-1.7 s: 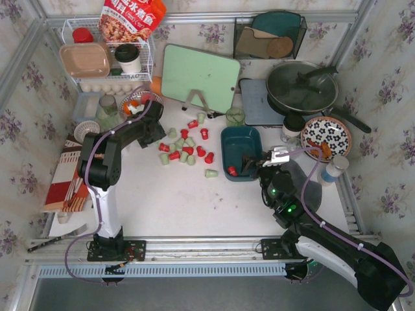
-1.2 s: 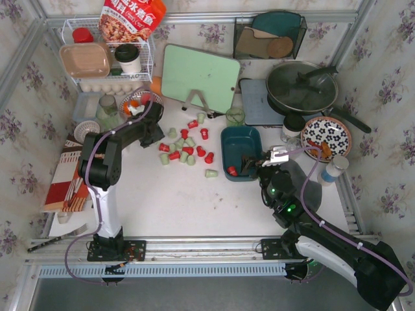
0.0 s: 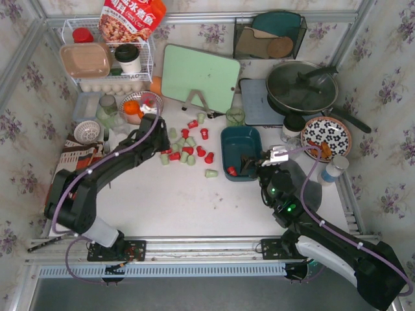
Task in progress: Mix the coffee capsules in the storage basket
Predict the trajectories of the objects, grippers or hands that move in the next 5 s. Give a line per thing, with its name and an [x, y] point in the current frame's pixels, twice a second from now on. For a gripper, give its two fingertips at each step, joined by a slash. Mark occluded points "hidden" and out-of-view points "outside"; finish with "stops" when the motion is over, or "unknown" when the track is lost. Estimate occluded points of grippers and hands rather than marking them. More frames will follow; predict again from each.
green coffee capsule: hidden [222, 138] hidden hidden [229, 155] [229, 155] hidden [229, 155] [229, 155] [229, 155] hidden
robot's left gripper: [163, 143]/[169, 143] [218, 141]/[224, 144] [233, 155]/[238, 158] [227, 155]/[237, 160] [215, 148]/[230, 154] [143, 151]/[170, 149] [97, 174]/[125, 173] [94, 177]/[122, 178] stops
robot's right gripper: [242, 153]/[262, 151] [251, 152]/[271, 152] [252, 151]/[272, 152] [253, 151]/[273, 152] [251, 151]/[271, 152] [226, 157]/[243, 151] [201, 163]/[214, 155] [187, 163]/[198, 157] [186, 161]/[195, 157] [189, 157]/[193, 156] [224, 149]/[229, 147]

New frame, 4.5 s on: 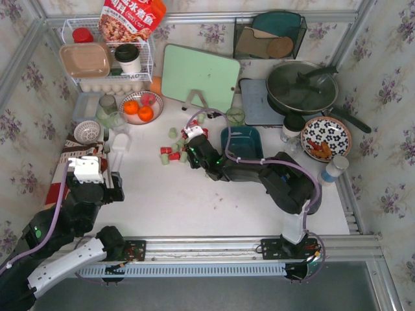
robot's left gripper: [92, 179]/[121, 179] [94, 179]/[122, 180] [98, 178]/[126, 179] [100, 179]/[127, 179] [102, 178]/[129, 178] stops
robot's right gripper: [189, 157]/[193, 155] [227, 149]/[233, 147] [244, 151]/[249, 150] [235, 157]/[244, 155] [219, 155]/[232, 151] [201, 174]/[213, 167] [201, 175]/[215, 169] [202, 178]/[215, 173] [202, 172]/[205, 171] [240, 148]/[246, 147] [236, 150]/[243, 149]

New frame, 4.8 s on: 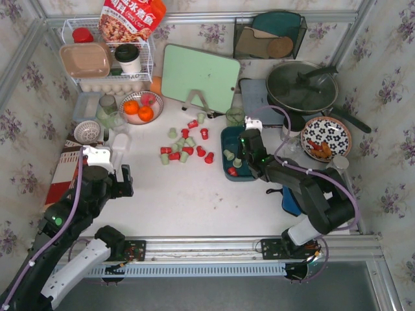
green coffee capsule: [165, 159] [165, 159] [165, 159] [165, 159] [165, 159] hidden hidden hidden hidden hidden [227, 144]
robot's left gripper: [105, 179]/[131, 179] [105, 179]/[132, 179] [109, 177]/[135, 177] [146, 168]/[162, 167] [164, 161]/[172, 161] [163, 161]/[170, 161] [159, 162]/[165, 162] [207, 144]/[212, 146] [225, 146]/[230, 149] [225, 146]/[232, 149] [211, 144]/[219, 147]
robot's right gripper: [241, 148]/[246, 148] [231, 149]/[244, 148] [240, 151]/[252, 150] [239, 149]/[251, 148] [237, 150]/[249, 149] [235, 150]/[246, 149] [233, 150]/[245, 149] [242, 149]/[254, 149] stops

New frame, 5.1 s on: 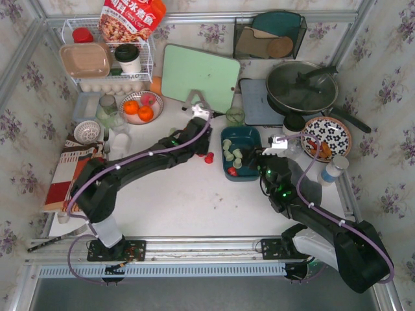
red coffee capsule: hidden hidden [167, 150] hidden hidden hidden [237, 155] [237, 155] [237, 155] [237, 155] hidden
robot's left gripper: [198, 143]/[206, 145] [158, 147]/[171, 145] [160, 148]/[173, 147] [162, 150]/[170, 149] [164, 145]/[172, 144] [212, 143]/[220, 145] [229, 147]/[239, 150] [212, 138]/[226, 143] [145, 156]/[163, 158] [103, 177]/[123, 178] [100, 179]/[120, 181]
robot's right gripper: [243, 148]/[256, 148] [243, 148]/[255, 148] [242, 149]/[255, 149] [242, 149]/[255, 149] [242, 148]/[255, 149] [244, 148]/[257, 148] [248, 147]/[261, 148] [246, 146]/[258, 146] [220, 149]/[232, 145] [198, 152]/[209, 148] [202, 153]/[212, 153]

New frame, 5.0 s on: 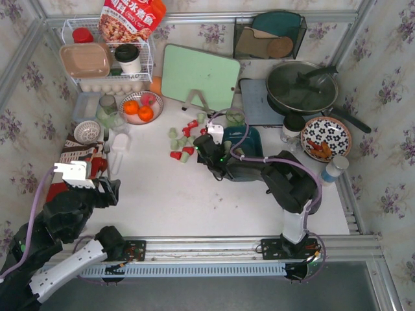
robot's right gripper: [202, 153]/[212, 153] [207, 158]/[213, 158] [204, 146]/[212, 146] [243, 143]/[252, 145] [241, 152]/[250, 153] [235, 153]/[250, 155] [215, 153]/[229, 151] [195, 150]/[207, 145] [195, 153]/[205, 149] [198, 152]/[206, 149] [223, 148]/[231, 146]

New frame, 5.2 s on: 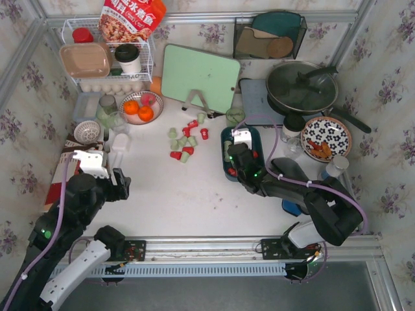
red coffee capsule: [176, 155] [176, 155] [176, 155] [176, 155] [174, 156] [171, 157] hidden hidden [234, 146] stops
green coffee capsule: [184, 157] [184, 157] [184, 157] [184, 157] [177, 165] [175, 165] [175, 165] [175, 165] [175, 165] hidden hidden
robot's left gripper: [110, 178]/[130, 179] [131, 177]/[150, 178] [157, 160]/[174, 160] [171, 150]/[186, 151] [166, 154]/[180, 155] [168, 156]/[175, 156] [187, 142]/[194, 142] [227, 141]/[236, 144] [218, 143]/[230, 147] [180, 149]/[193, 152] [163, 162]/[176, 163]
robot's right gripper: [237, 155]/[245, 154] [233, 158]/[248, 156] [232, 156]/[248, 154] [232, 155]/[248, 154] [231, 157]/[247, 155] [231, 157]/[246, 155] [235, 156]/[251, 155] [248, 151]/[265, 153] [245, 151]/[261, 152] [241, 152]/[257, 152] [239, 153]/[255, 153]

